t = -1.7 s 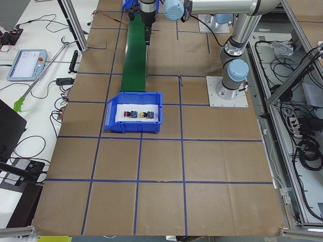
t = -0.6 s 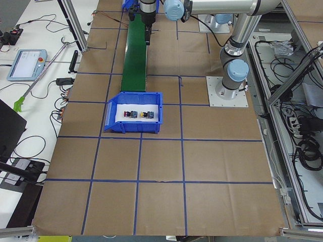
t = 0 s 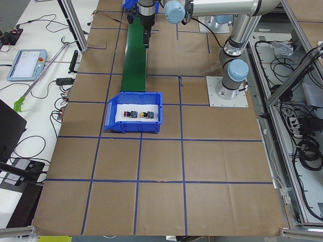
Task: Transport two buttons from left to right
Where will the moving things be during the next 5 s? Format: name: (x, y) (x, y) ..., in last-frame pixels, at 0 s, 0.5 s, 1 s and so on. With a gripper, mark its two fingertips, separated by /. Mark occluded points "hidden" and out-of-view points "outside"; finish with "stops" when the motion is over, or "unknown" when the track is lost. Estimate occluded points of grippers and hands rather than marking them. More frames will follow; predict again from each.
yellow push button: (147, 115) (147, 115) (147, 115) (147, 115) (147, 115) (147, 115) (147, 115) (147, 115) (147, 115) (144, 112) (140, 103)
robot's left gripper: (147, 48)/(149, 37) (146, 70)/(148, 58) (150, 96)/(151, 81) (146, 107)/(147, 93) (147, 115)/(147, 102) (148, 118)/(149, 105) (150, 119)/(150, 107) (151, 119)/(151, 109) (150, 118)/(150, 112) (146, 116)/(146, 111) (144, 109)/(144, 103)

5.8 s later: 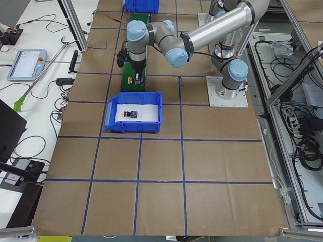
yellow push button: (135, 81) (135, 77) (134, 73) (134, 69) (134, 68) (134, 67) (134, 65) (134, 63) (134, 60) (135, 58) (135, 55)
robot's left gripper: (139, 83)/(140, 78) (137, 68)/(138, 63) (137, 69)/(137, 65) (137, 73)/(137, 69) (135, 74)/(135, 66) (134, 65)/(135, 55) (134, 59)/(135, 48) (131, 78)/(133, 66) (127, 99)/(129, 85) (122, 108)/(125, 94) (123, 115)/(125, 102)

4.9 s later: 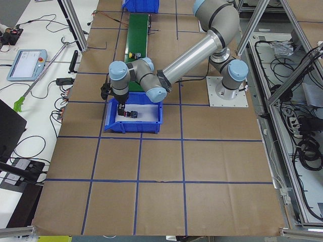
yellow push button: (135, 55) (135, 54) (135, 52) (135, 50) (136, 48) (136, 46) hidden hidden hidden hidden hidden
red push button: (131, 114) (131, 114) (131, 114) (130, 112) (129, 110) (128, 104) (128, 93) (128, 82) (130, 80) (132, 78) (133, 77)
robot's left gripper: (123, 114)/(125, 101) (126, 119)/(128, 106) (128, 119)/(129, 107) (129, 117)/(130, 111) (128, 115)/(129, 110) (125, 107)/(126, 101) (124, 101)/(125, 96) (126, 85)/(126, 80) (129, 70)/(129, 65) (132, 75)/(131, 70) (133, 80)/(133, 75)
robot's right gripper: outside outside outside (157, 0)/outside (151, 3)/outside (146, 4)/outside (142, 9)/(143, 2) (138, 15)/(139, 9) (136, 18)/(138, 13) stops

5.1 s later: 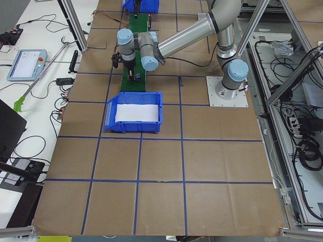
red push button: (134, 77) (134, 76) (134, 74) (134, 72) (135, 69) (135, 67) (135, 64) (135, 62) (135, 59) (136, 57) (136, 55)
robot's left gripper: (133, 80)/(133, 75) (132, 79)/(131, 70) (134, 69)/(133, 58) (145, 53)/(144, 42) (151, 50)/(151, 39) stops
robot's right gripper: (137, 18)/(139, 12) (137, 18)/(139, 12) (137, 19)/(139, 13) (135, 20)/(137, 15) (135, 25)/(138, 20) (138, 28)/(140, 23) (138, 28)/(140, 23) (137, 19)/(137, 16) outside outside outside

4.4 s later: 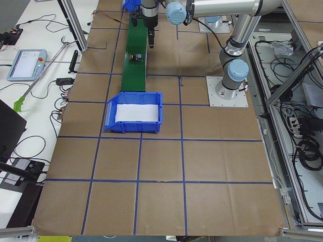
red push button: (136, 57) (136, 55) (136, 54) (136, 51) (137, 49) (137, 47) (137, 45) (137, 42) (137, 41) (137, 39) (137, 37)
robot's right gripper: outside outside outside (149, 1)/outside (150, 1)/outside outside outside outside outside outside outside

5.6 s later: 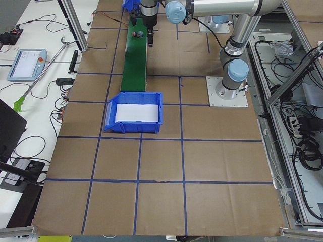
red push button: (137, 34) (138, 32) (138, 31) (138, 29) (138, 28) (138, 26) (138, 24) (138, 23) hidden hidden hidden
robot's right gripper: outside outside outside (143, 9)/(145, 3) (140, 16)/(142, 11) (140, 20)/(142, 14) (140, 22)/(142, 17) (140, 24)/(142, 18) (140, 21)/(140, 18) (137, 6)/(137, 3) outside

